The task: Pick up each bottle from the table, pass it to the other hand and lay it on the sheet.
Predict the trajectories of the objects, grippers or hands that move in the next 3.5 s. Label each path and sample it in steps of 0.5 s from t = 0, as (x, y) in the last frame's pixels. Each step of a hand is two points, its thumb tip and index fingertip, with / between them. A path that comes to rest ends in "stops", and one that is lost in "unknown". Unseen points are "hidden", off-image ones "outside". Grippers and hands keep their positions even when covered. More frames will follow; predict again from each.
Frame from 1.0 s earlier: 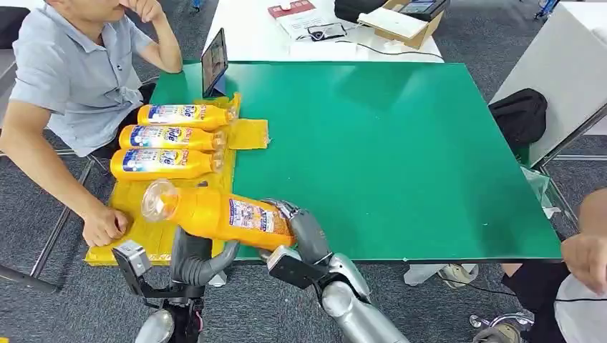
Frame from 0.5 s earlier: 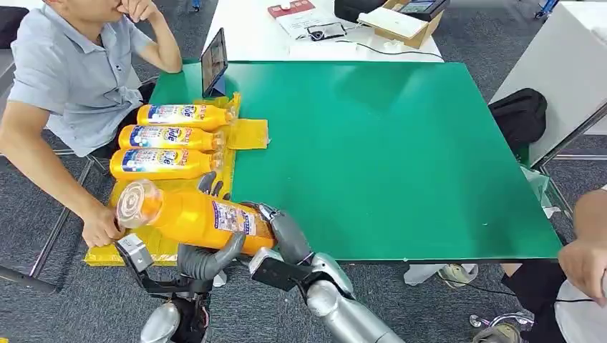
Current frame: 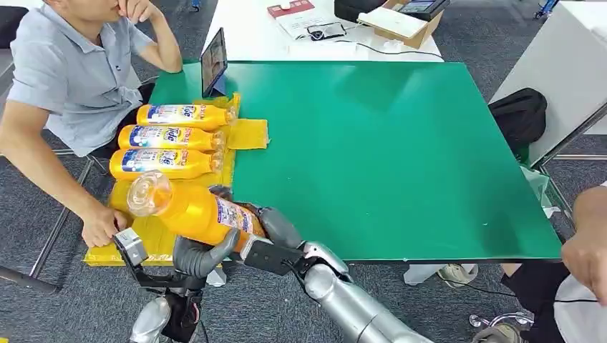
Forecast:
orange juice bottle: (197, 213) (196, 214) (210, 181) (199, 180) (200, 187) (201, 194) stops
left robot hand: (235, 230) (230, 232) (226, 203) (205, 197) (203, 172) (201, 147) (193, 154) (181, 187)
right robot hand: (242, 253)/(237, 204) (230, 261)/(220, 198) (249, 281)/(236, 204) (286, 261)/(278, 197) (292, 255)/(284, 194) (297, 250)/(291, 191) (308, 245)/(314, 186) (320, 241)/(342, 181)
right hand of person in white shirt: outside outside (575, 192)/(557, 192) (575, 189)/(557, 190) (572, 191)/(555, 191) (569, 194)/(552, 192) (551, 202)/(535, 200) (526, 211)/(511, 210)
left hand of person in white shirt: (594, 286)/(603, 301) (576, 233)/(565, 219) (570, 280)/(542, 287) (484, 272)/(467, 275) outside outside outside outside

